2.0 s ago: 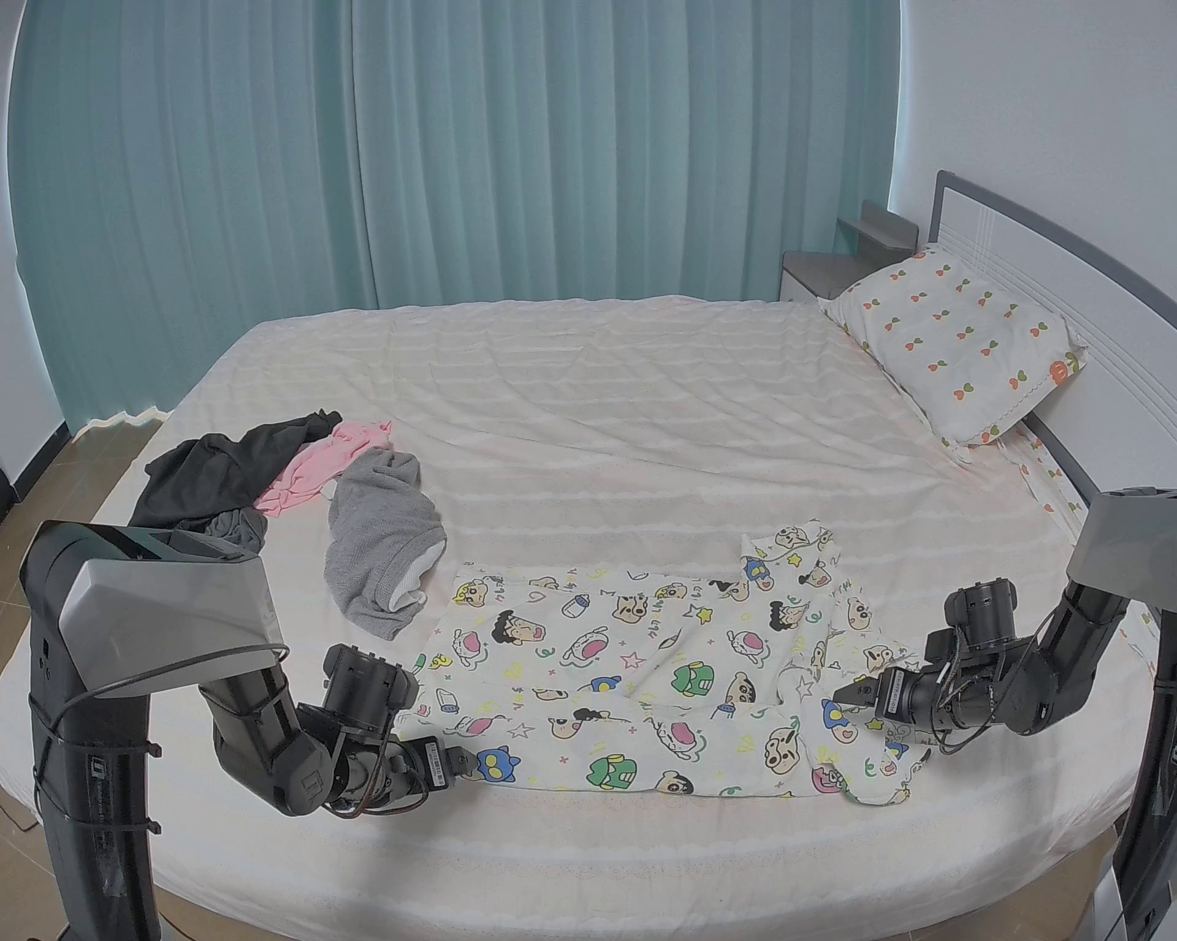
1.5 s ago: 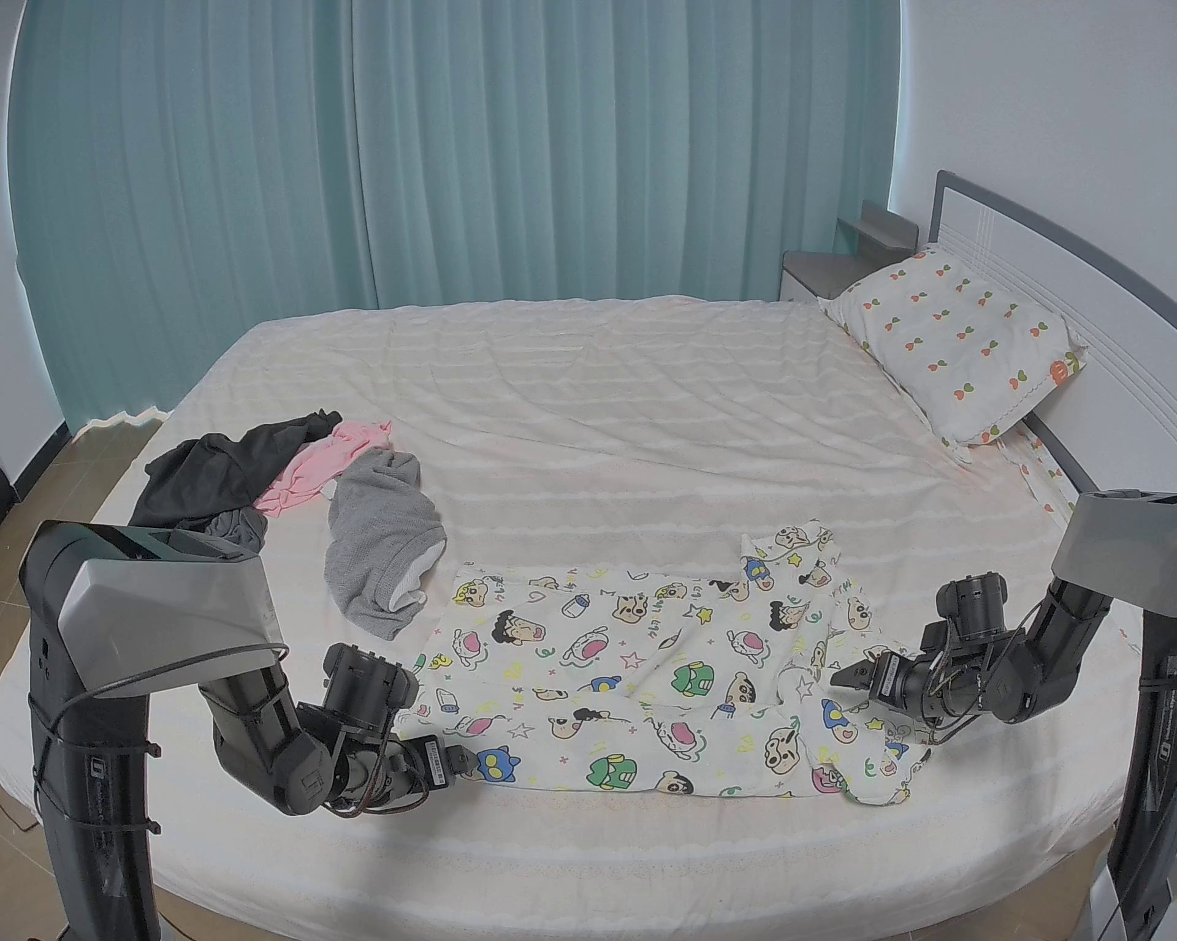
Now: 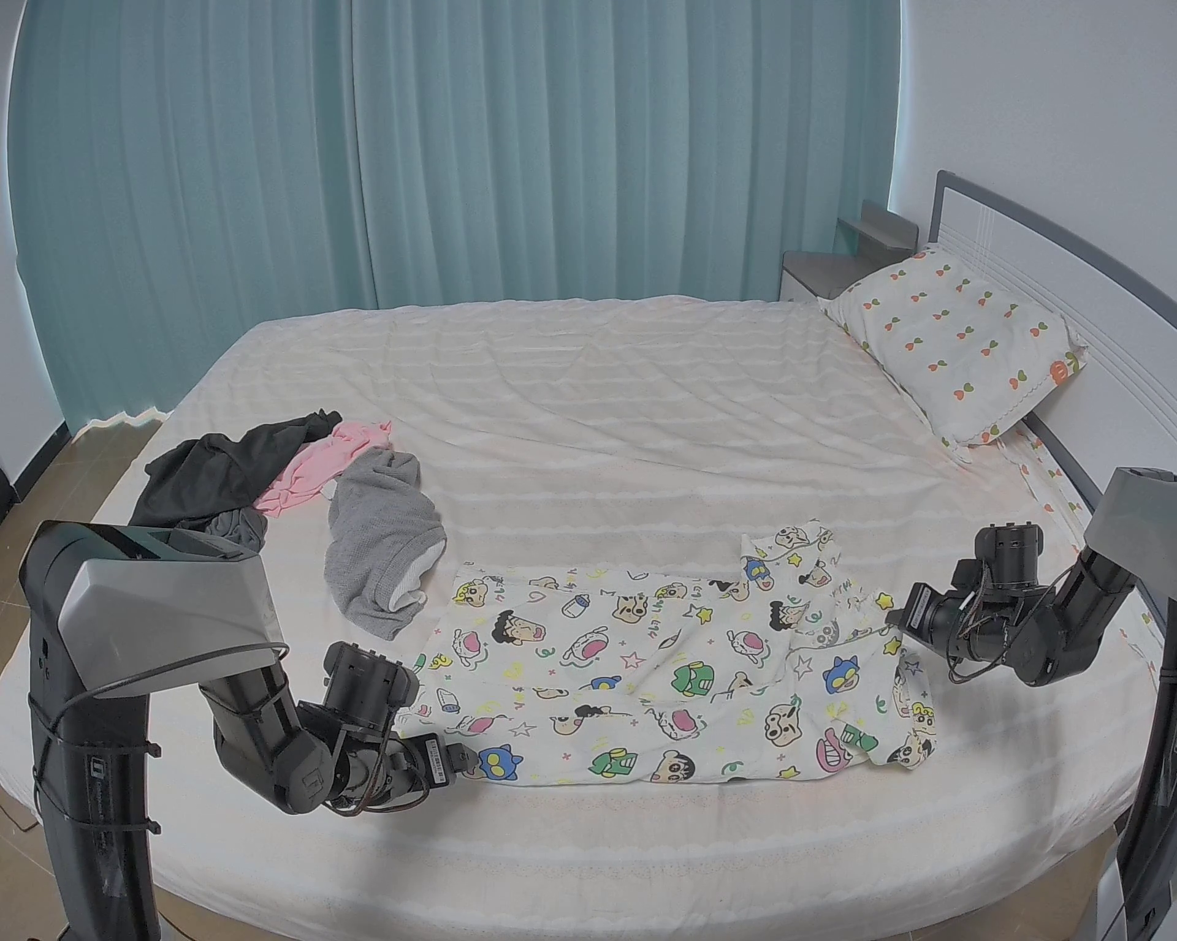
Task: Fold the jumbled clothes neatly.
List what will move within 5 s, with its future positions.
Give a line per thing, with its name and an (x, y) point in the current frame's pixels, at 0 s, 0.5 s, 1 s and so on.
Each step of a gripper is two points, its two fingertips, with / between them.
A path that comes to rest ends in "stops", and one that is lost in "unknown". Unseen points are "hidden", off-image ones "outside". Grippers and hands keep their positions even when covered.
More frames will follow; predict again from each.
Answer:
white cartoon-print shirt: (669, 673) (669, 672) (667, 675) (666, 679) (666, 681) (666, 680) (667, 677) (668, 676) (666, 679) (665, 691) (664, 704)
robot's left gripper: (392, 774)/(471, 759) (392, 774)/(471, 759) (392, 774)/(471, 759) (392, 774)/(471, 759) (392, 775)/(471, 761) (392, 775)/(471, 760) (393, 774)/(471, 759) (392, 774)/(471, 760) (396, 758)/(472, 737) (389, 722)/(457, 683) (390, 707)/(455, 664)
robot's right gripper: (887, 620)/(889, 622) (878, 605)/(880, 606) (866, 632)/(868, 632) (865, 666)/(866, 666) (861, 710)/(862, 709) (873, 653)/(875, 653) (890, 641)/(892, 641) (892, 654)/(899, 655) (890, 631)/(939, 645) (894, 655)/(946, 665) (880, 664)/(927, 682)

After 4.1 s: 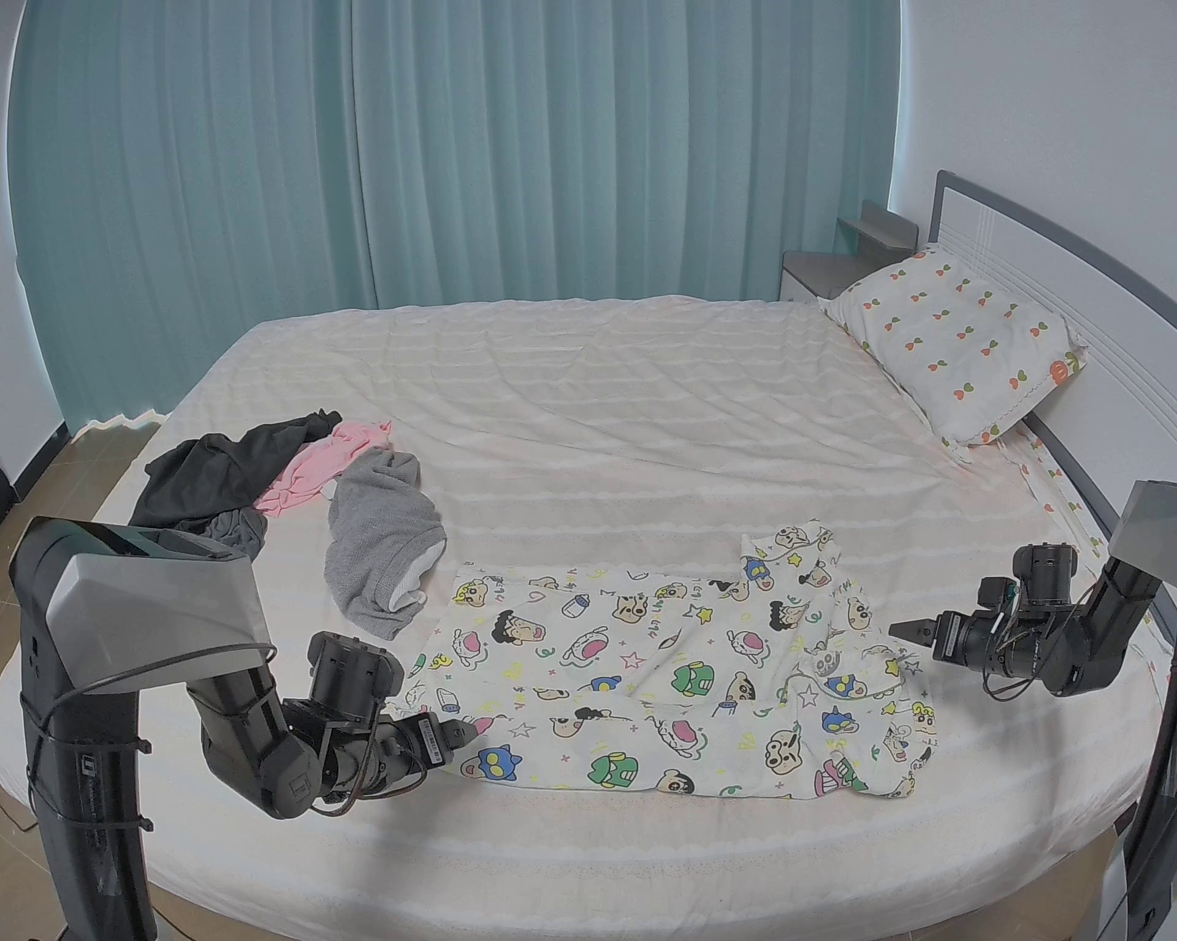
white cartoon-print shirt: (666, 680) (664, 694) (663, 707) (662, 720) (636, 726) (620, 730) stops
robot's left gripper: (394, 752)/(469, 729) (389, 719)/(457, 678) (392, 709)/(455, 665) (400, 720)/(464, 676) (414, 738)/(483, 699) (410, 757)/(491, 741) (393, 770)/(478, 771) (387, 779)/(469, 778) stops
robot's right gripper: (894, 630)/(943, 644) (894, 659)/(945, 669) (874, 666)/(920, 688) (863, 681)/(911, 701) (846, 705)/(896, 722) (801, 730)/(859, 739) (816, 716)/(883, 712) (822, 718)/(890, 714) (810, 729)/(870, 723) (841, 724)/(844, 724) (856, 653)/(859, 653)

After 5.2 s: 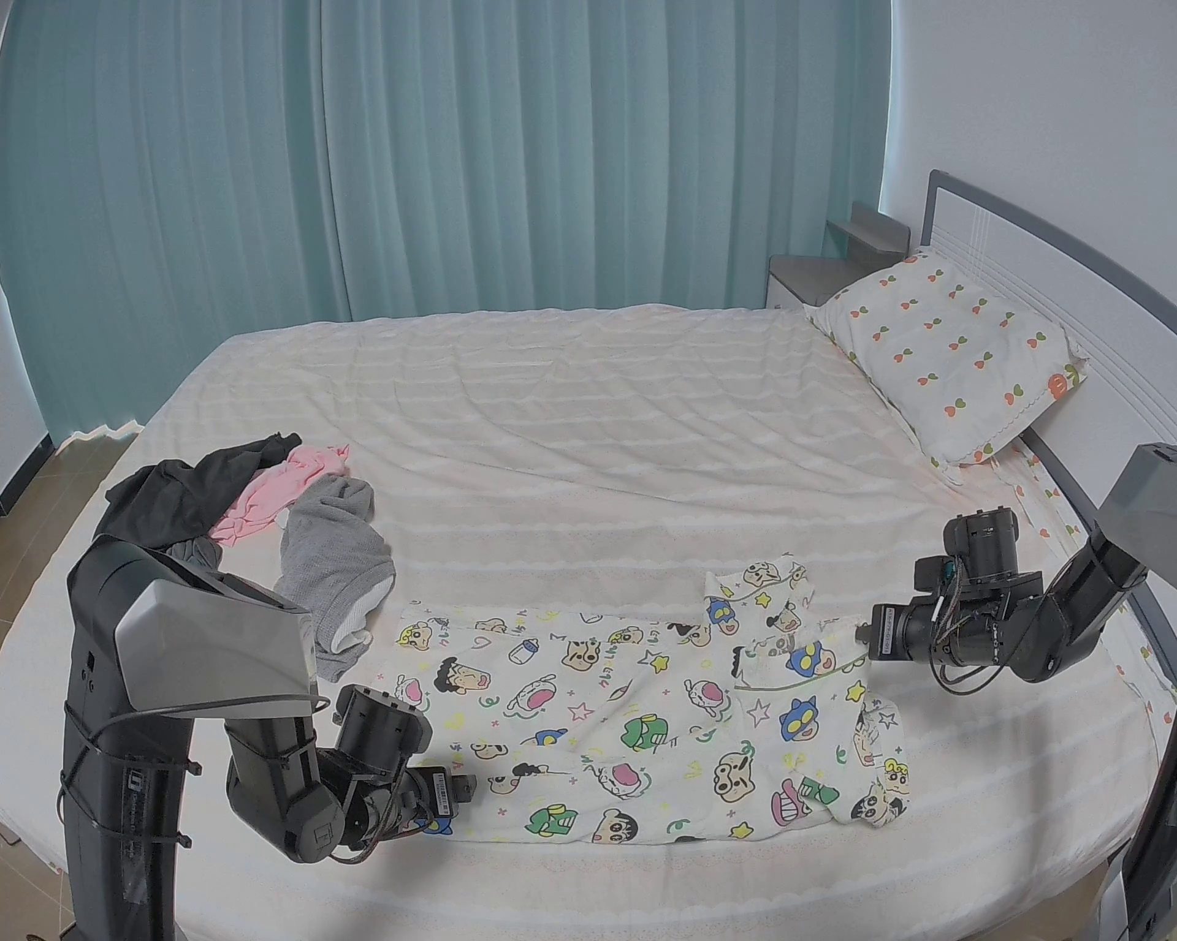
robot's right gripper: (856, 627)/(859, 627) (845, 611)/(848, 611) (833, 626)/(835, 625) (829, 695)/(831, 694) (834, 771)/(836, 769) (826, 825)/(844, 811) (837, 798)/(886, 765) (827, 721)/(878, 713) (781, 713)/(841, 714) (758, 721)/(817, 728) (793, 710)/(795, 711)

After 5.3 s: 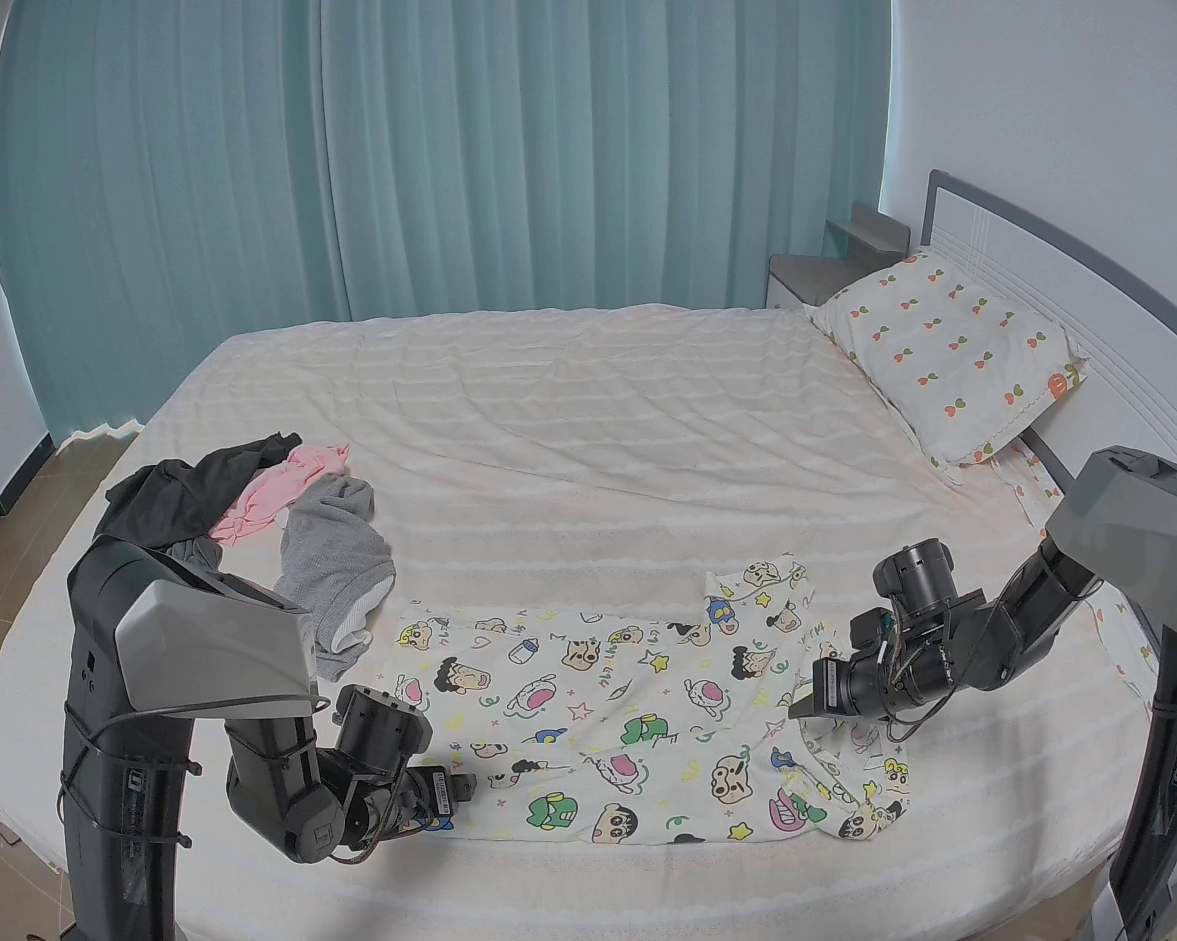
robot's right gripper: (787, 715)/(789, 715) (751, 768)/(754, 767) (700, 809)/(758, 800) (706, 807)/(787, 790) (748, 741)/(823, 737) (705, 772)/(780, 763) (667, 842)/(747, 816) (723, 847)/(801, 823) (770, 857)/(844, 836) (769, 866)/(843, 849) (746, 868)/(822, 849)

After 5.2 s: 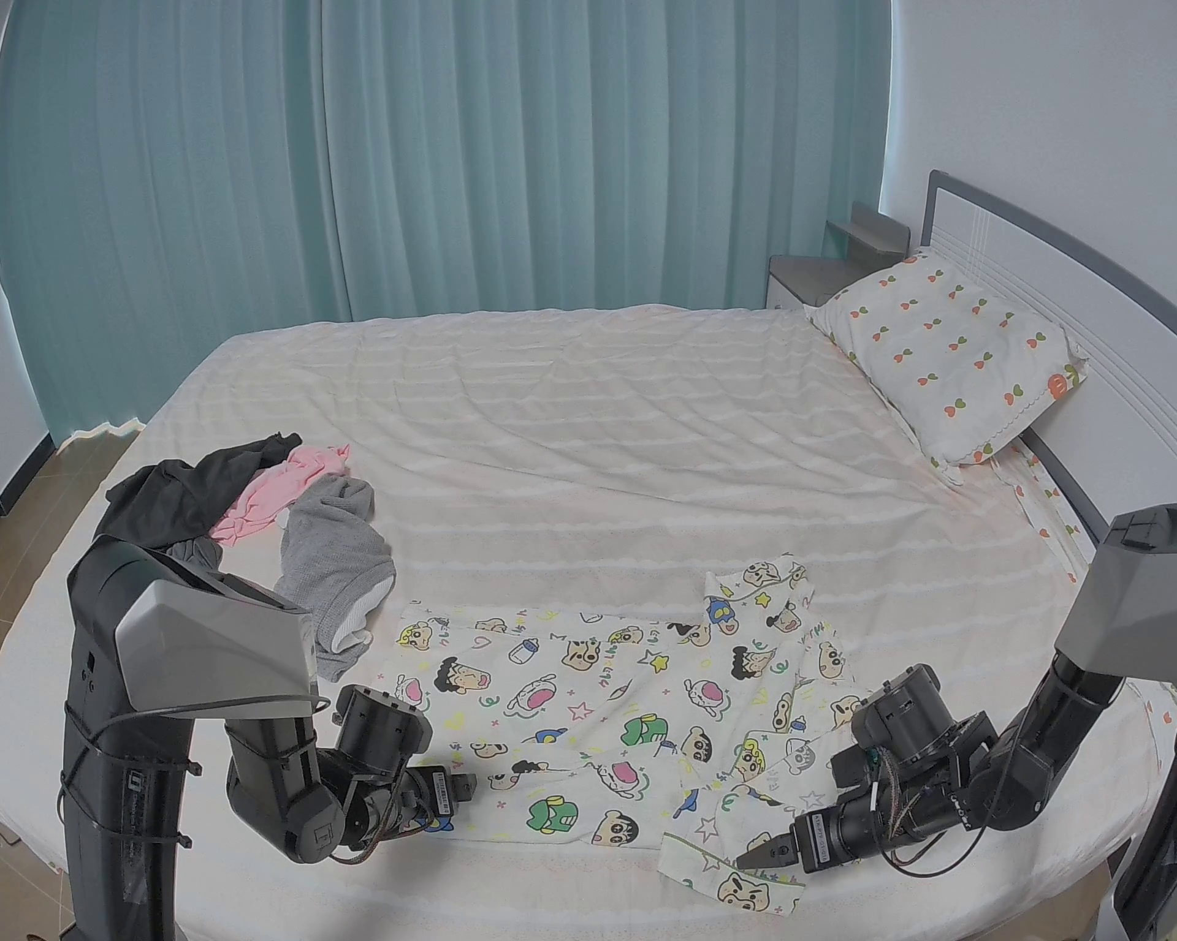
robot's left gripper: (387, 783)/(468, 779) (387, 783)/(469, 779) (387, 783)/(468, 776) (387, 784)/(469, 777) (388, 785)/(469, 778) (388, 785)/(470, 778) (388, 785)/(470, 778) (388, 783)/(470, 776) (379, 759)/(459, 748) (352, 703)/(424, 674) (370, 695)/(429, 648)
robot's right gripper: (742, 855)/(818, 838) (770, 815)/(795, 813) (791, 775)/(794, 776) (799, 752)/(802, 753) (809, 746)/(812, 747) (816, 742)/(819, 744) (822, 737)/(825, 738) (832, 745)/(838, 746) (801, 744)/(874, 749) (814, 631)/(881, 655) (811, 607)/(869, 640)

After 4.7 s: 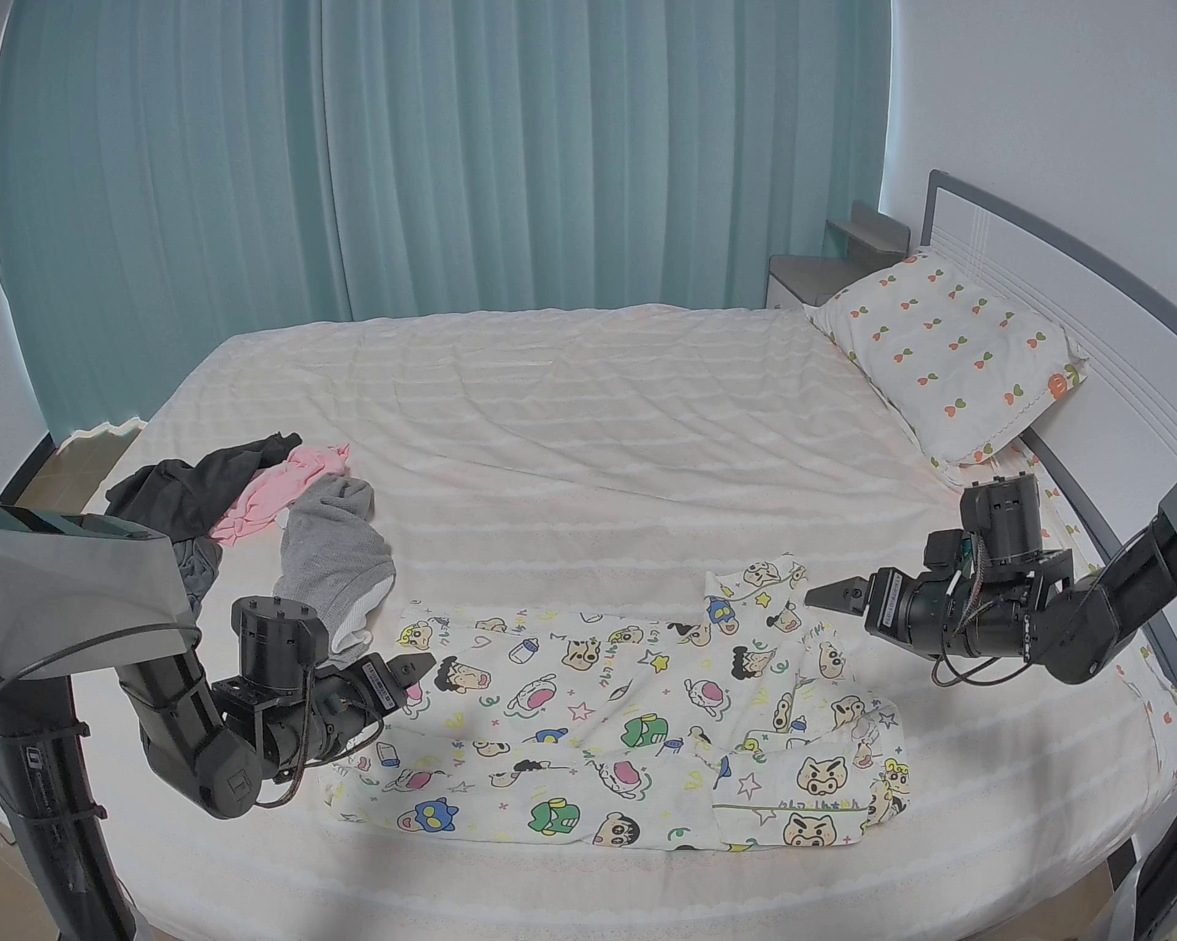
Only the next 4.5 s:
robot's left gripper: (365, 699)/(429, 658) (368, 696)/(426, 650) (364, 660)/(426, 620) (358, 616)/(423, 597) (385, 635)/(448, 617) (407, 635)/(469, 616) (429, 604)/(432, 603) (406, 574)/(409, 573) (392, 565)/(395, 564) (392, 566)/(394, 564)
robot's right gripper: (810, 598)/(872, 629) (810, 622)/(869, 653) (805, 631)/(865, 660) (798, 643)/(859, 670) (789, 657)/(851, 682) (784, 666)/(847, 690) (796, 627)/(857, 656) (790, 599)/(850, 625) (789, 581)/(843, 605) (756, 578)/(811, 600)

